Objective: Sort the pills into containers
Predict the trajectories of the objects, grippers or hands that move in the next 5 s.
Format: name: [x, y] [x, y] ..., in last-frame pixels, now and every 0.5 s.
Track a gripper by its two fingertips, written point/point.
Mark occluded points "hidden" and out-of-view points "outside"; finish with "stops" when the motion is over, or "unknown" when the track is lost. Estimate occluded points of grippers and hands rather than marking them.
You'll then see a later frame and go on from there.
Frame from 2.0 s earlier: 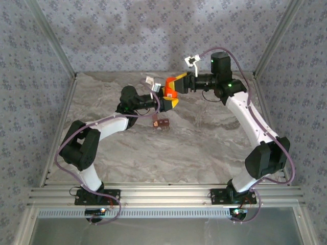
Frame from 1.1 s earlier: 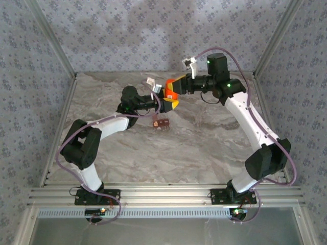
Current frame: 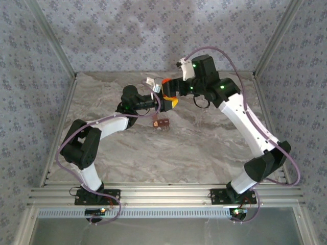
orange pill bottle: [169, 90] [170, 88] [171, 91] [172, 92] [172, 93] [172, 95] [169, 94] [170, 96] [171, 97] [171, 99] [172, 100]
robot's left gripper: [175, 94]/[177, 100] [176, 93]/[177, 99] [177, 97]/[177, 103] [178, 98]/[178, 104] [178, 99]/[178, 105] [177, 101]/[177, 107] [173, 101]/[174, 107] [174, 100]/[175, 106] [176, 104]/[175, 110] [177, 106]/[176, 112] [177, 107]/[176, 113]
robot's right gripper: [164, 87]/[178, 84] [180, 80]/[189, 78] [169, 87]/[177, 83] [168, 88]/[175, 84] [168, 89]/[174, 86] [170, 91]/[176, 89] [167, 91]/[174, 90] [175, 92]/[186, 90] [176, 93]/[183, 89] [170, 95]/[176, 90] [173, 94]/[178, 91]

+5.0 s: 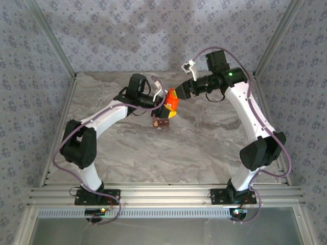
robot's left gripper: [177, 107]/[176, 113] [177, 107]/[176, 113] [173, 105]/[175, 112] [169, 104]/[172, 111] [174, 103]/[176, 110] [178, 101]/[178, 109] [179, 105]/[178, 111] [179, 105]/[178, 111] [178, 103]/[177, 110] [175, 105]/[176, 110] [178, 102]/[178, 108]
robot's right gripper: [173, 94]/[178, 91] [173, 96]/[178, 93] [170, 97]/[176, 94] [168, 99]/[176, 97] [184, 95]/[195, 94] [179, 94]/[187, 90] [171, 93]/[177, 87] [172, 95]/[177, 91] [170, 93]/[175, 90] [168, 94]/[175, 92] [179, 98]/[188, 94]

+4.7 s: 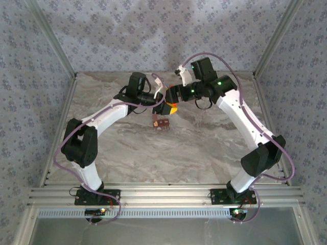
robot's left gripper: [177, 103]/[177, 109] [178, 101]/[178, 107] [178, 101]/[178, 107] [178, 102]/[177, 108] [178, 102]/[177, 108] [172, 101]/[174, 107] [174, 97]/[176, 104] [177, 95]/[177, 102] stops
robot's right gripper: [165, 98]/[176, 95] [187, 90]/[194, 88] [176, 85]/[181, 83] [170, 88]/[175, 86] [170, 90]/[173, 88] [164, 90]/[171, 90] [168, 89]/[178, 89] [180, 84]/[185, 82] [174, 83]/[178, 81] [172, 85]/[177, 82] [171, 86]/[175, 82]

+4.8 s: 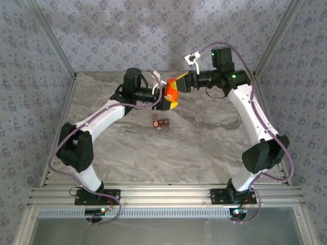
robot's right gripper: [171, 85]/[176, 81] [172, 86]/[175, 83] [166, 85]/[172, 83] [165, 82]/[177, 83] [184, 82]/[190, 78] [174, 80]/[178, 76] [173, 83]/[176, 80] [173, 84]/[175, 82] [167, 84]/[173, 83] [172, 84]/[183, 84] [181, 84]/[186, 80]

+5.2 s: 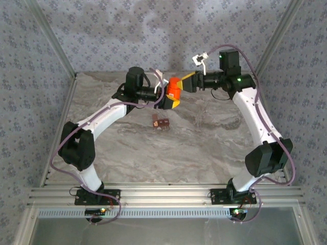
robot's left gripper: [179, 95]/[179, 102] [179, 96]/[179, 103] [178, 95]/[179, 101] [176, 92]/[179, 98] [179, 93]/[180, 100] [179, 94]/[179, 101] [179, 95]/[179, 101] [179, 94]/[179, 100] [176, 93]/[180, 98] [178, 89]/[182, 95] [178, 87]/[179, 94]
robot's right gripper: [177, 84]/[182, 81] [173, 86]/[176, 83] [171, 85]/[176, 83] [168, 81]/[176, 81] [183, 81]/[190, 78] [175, 80]/[179, 77] [172, 82]/[176, 79] [172, 82]/[176, 80] [171, 81]/[177, 82] [174, 78]/[185, 81] [189, 74]/[197, 74]

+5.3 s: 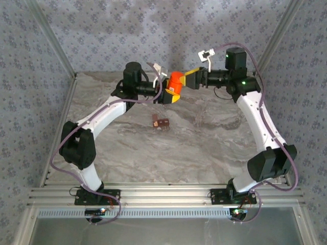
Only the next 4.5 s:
robot's right gripper: [180, 79]/[185, 76] [175, 81]/[178, 79] [174, 79]/[179, 78] [172, 79]/[179, 81] [185, 76]/[194, 75] [176, 82]/[180, 78] [175, 80]/[177, 78] [172, 80]/[177, 80] [173, 76]/[183, 78] [183, 77]/[188, 74]

